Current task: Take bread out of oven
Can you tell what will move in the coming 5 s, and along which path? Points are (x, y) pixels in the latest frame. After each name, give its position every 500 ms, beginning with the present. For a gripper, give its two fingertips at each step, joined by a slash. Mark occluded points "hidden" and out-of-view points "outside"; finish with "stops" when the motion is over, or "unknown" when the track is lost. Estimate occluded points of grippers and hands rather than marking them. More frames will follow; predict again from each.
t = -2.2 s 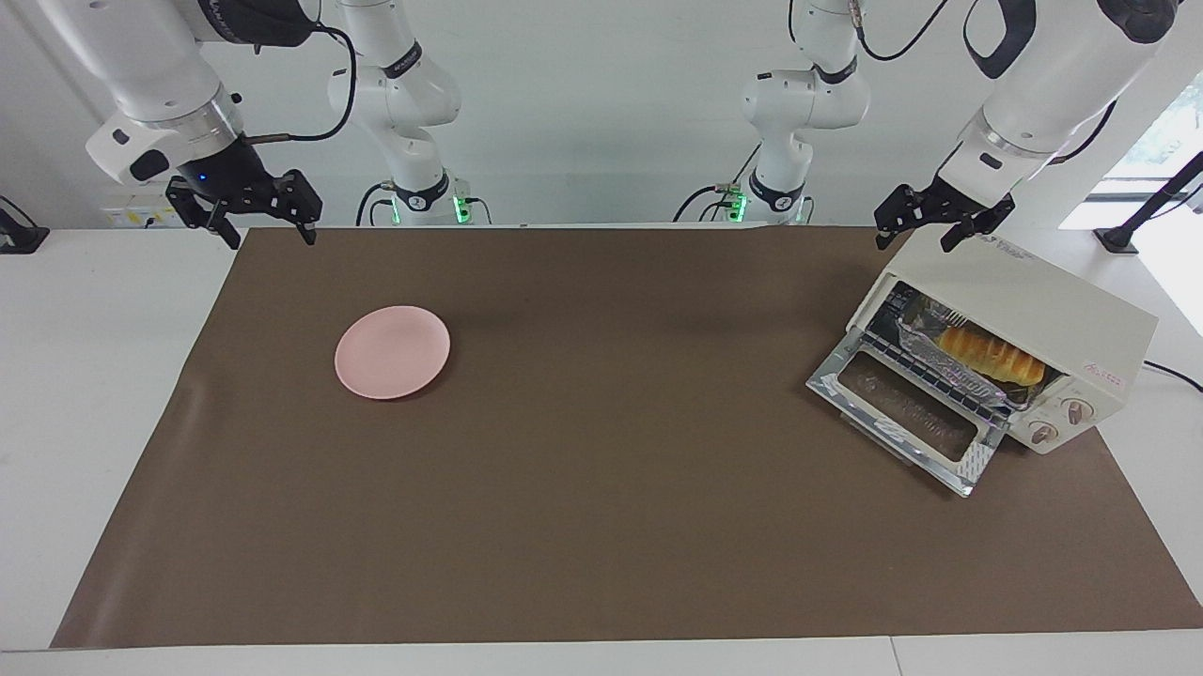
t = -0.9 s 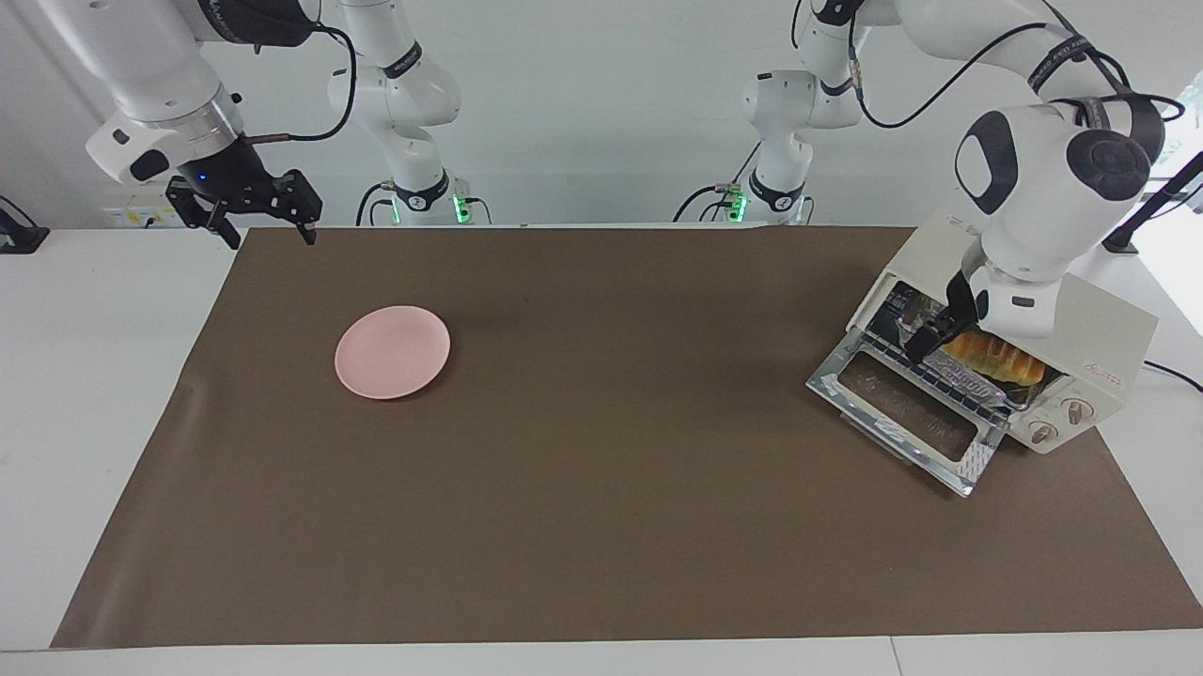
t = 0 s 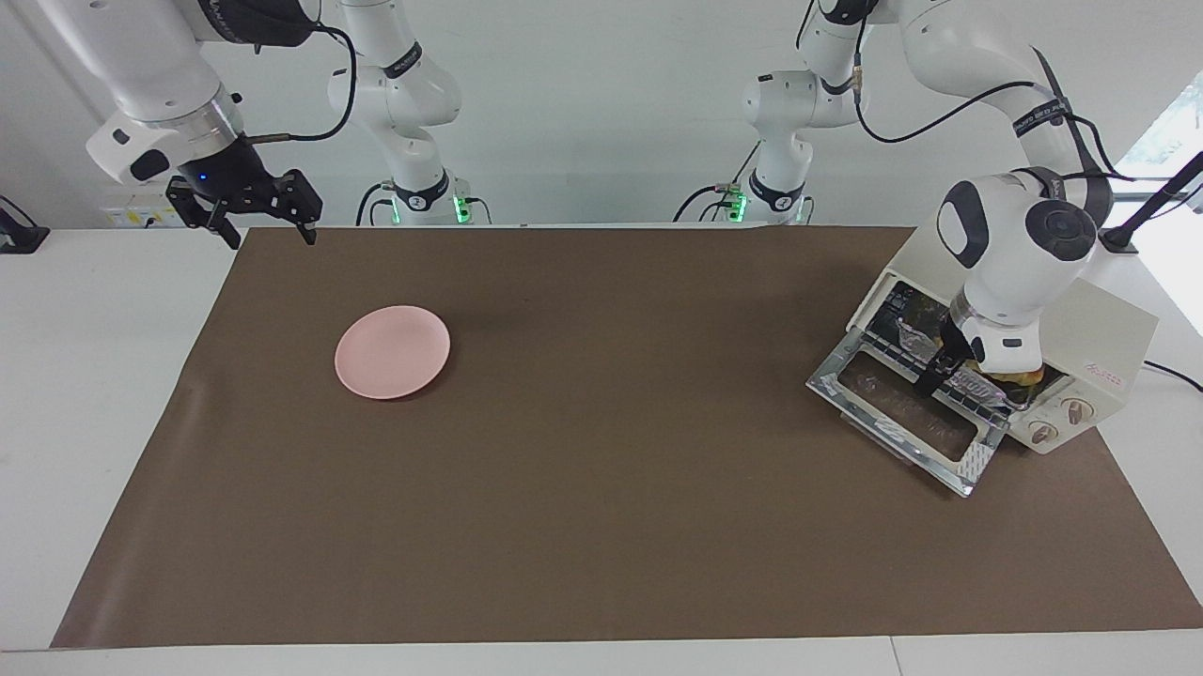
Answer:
ridged golden bread loaf: (991, 355) (988, 357) (969, 384) (882, 407) (756, 415) (689, 414) stops
aluminium foil tray: (968, 355) (966, 356) (947, 376) (868, 395) (751, 400) (684, 396) stops
robot's left gripper: (925, 393)/(955, 358) (927, 392)/(947, 367) (936, 379)/(936, 378) (832, 394)/(833, 394) (697, 380)/(698, 380) (648, 383)/(653, 383) (669, 379)/(720, 376) (856, 308)/(913, 297) (882, 243)/(940, 237) stops
robot's right gripper: (238, 243)/(309, 240) (238, 243)/(309, 240) (238, 243)/(309, 240) (238, 243)/(309, 239) (238, 238)/(307, 235) (237, 238)/(306, 235) (245, 241)/(314, 239) (425, 281)/(487, 289) (553, 324)/(606, 340) (605, 382)/(654, 400) (611, 389)/(658, 403)

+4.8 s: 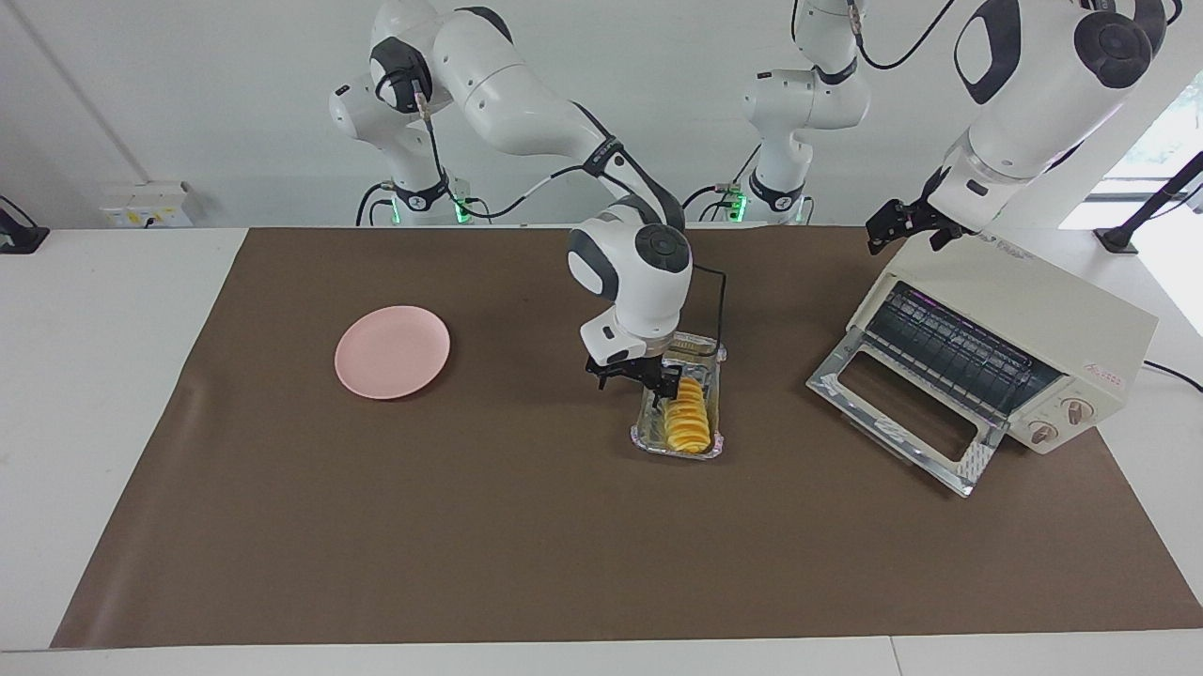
ridged golden bread loaf: (686, 415) (683, 414) (658, 424) (571, 456) (460, 495) (401, 520) (402, 528) stops
aluminium foil tray: (679, 394) (674, 394) (652, 408) (566, 440) (453, 477) (390, 501) (389, 507) stops
robot's right gripper: (604, 388)/(653, 405) (625, 396)/(648, 402) (628, 405)/(629, 406) (521, 429)/(522, 430) (360, 486)/(361, 486) (347, 516)/(349, 516) (312, 498)/(360, 492) (344, 512)/(410, 497) (365, 529)/(427, 514) (381, 532)/(420, 521) (386, 516)/(399, 512)

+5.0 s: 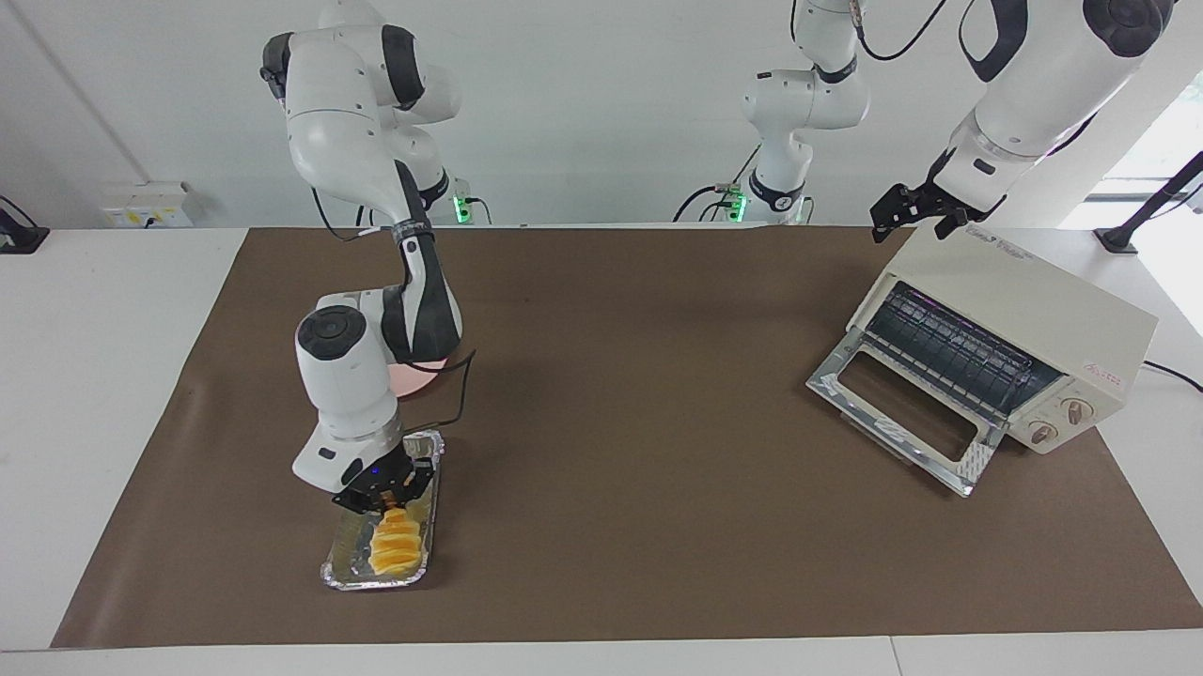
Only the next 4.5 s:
ridged golden bread loaf: (395, 533) (382, 475) (377, 394) (390, 370) (402, 363) stops
robot's right gripper: (386, 519)/(401, 515) (375, 465)/(384, 462) (372, 369)/(380, 368) (394, 361)/(401, 360) (393, 357)/(417, 353) (354, 340)/(408, 331) (284, 282)/(349, 269) (240, 213)/(311, 203) (242, 239)/(313, 230) unknown

